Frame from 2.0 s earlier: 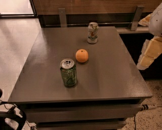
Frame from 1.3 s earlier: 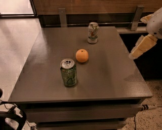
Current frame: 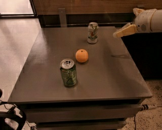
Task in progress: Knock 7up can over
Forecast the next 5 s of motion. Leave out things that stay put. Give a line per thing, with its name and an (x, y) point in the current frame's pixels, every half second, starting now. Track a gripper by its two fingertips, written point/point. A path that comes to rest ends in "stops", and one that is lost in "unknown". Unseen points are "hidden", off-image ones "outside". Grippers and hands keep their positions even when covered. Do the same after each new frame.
robot gripper: (114, 35)/(134, 10) (111, 35)/(130, 11) (107, 35)/(125, 13) (103, 35)/(120, 15) (99, 36)/(115, 18) (95, 37)/(110, 20) (93, 38)/(107, 22) (91, 38)/(104, 23) (89, 40)/(102, 25) (88, 36)/(95, 28) (88, 35)/(93, 28)

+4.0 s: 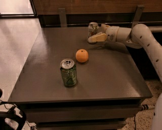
white 7up can: (93, 33) (93, 33) (93, 33) (92, 33) (94, 32) (96, 30) (101, 29) (105, 29) (109, 31) (110, 33) (108, 35)
robot gripper: (89, 40)/(102, 25) (88, 36)/(95, 28) (88, 35)/(93, 28) (88, 35)/(92, 28) (89, 34)/(94, 27) (92, 31)/(96, 25) (96, 31)/(100, 25) (100, 32)/(104, 25) (104, 34)/(107, 27) (104, 35)/(107, 28) (102, 38)/(105, 31)

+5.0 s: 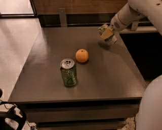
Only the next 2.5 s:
white 7up can: (108, 35) (103, 39) (102, 41) (102, 41) (102, 42) (101, 44)
robot gripper: (102, 38)/(105, 31) (99, 43)/(102, 36) (97, 45)/(101, 38) (97, 45)/(101, 39) (97, 45)/(101, 39) (95, 49)/(103, 37)

